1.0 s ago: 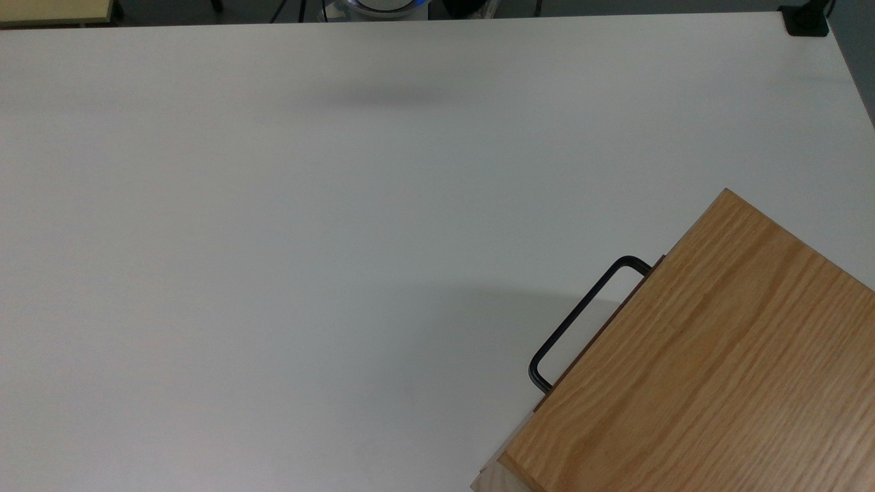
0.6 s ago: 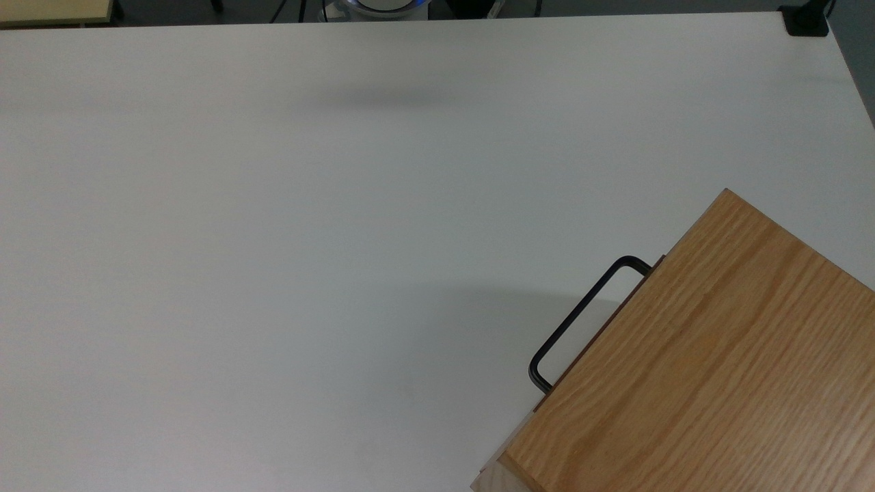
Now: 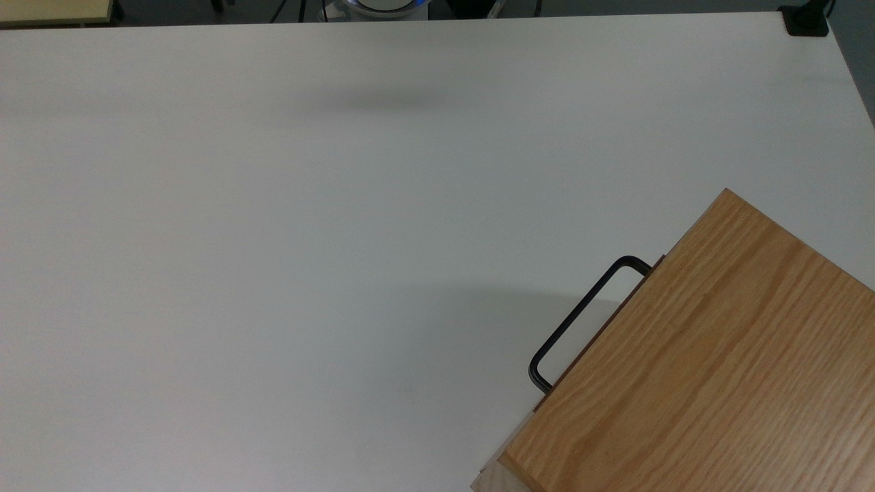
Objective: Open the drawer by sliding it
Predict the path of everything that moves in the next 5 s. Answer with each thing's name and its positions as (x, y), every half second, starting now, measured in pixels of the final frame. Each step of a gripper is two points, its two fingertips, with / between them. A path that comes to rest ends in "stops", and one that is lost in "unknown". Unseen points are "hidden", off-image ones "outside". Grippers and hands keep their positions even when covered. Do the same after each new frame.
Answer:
wooden drawer with black handle: (692, 399) (692, 399) (692, 399) (692, 399) (692, 399) (692, 399) (692, 399) (686, 395) (658, 373) (572, 304) (533, 272)
gripper: (237, 1)/outside (241, 10)/outside (297, 58)/(365, 44) (362, 167)/(416, 175) (484, 252)/(545, 268) (539, 288)/(600, 307) (548, 301)/(599, 316) (573, 315)/(583, 318) (552, 299)/(561, 302) (461, 219)/(469, 222) (425, 186)/(433, 188)

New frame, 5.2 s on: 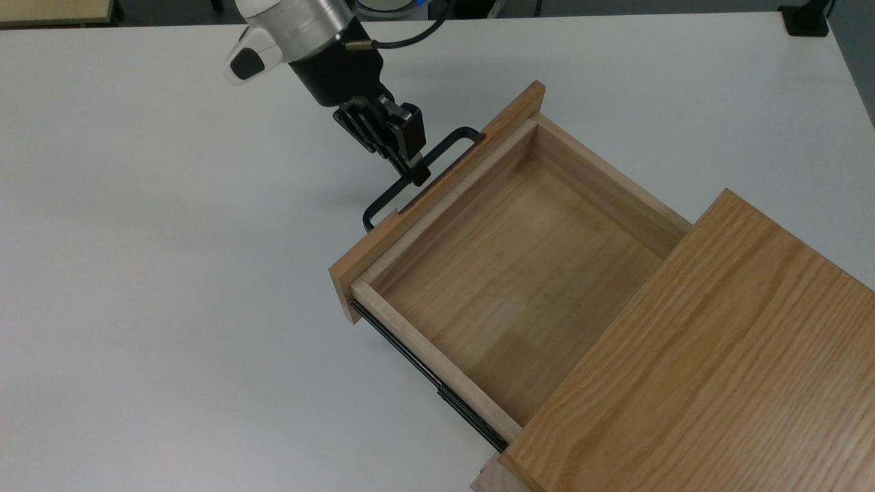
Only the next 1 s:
gripper: (415, 177)/(423, 179) (362, 118)/(407, 124) (260, 49)/(331, 61)

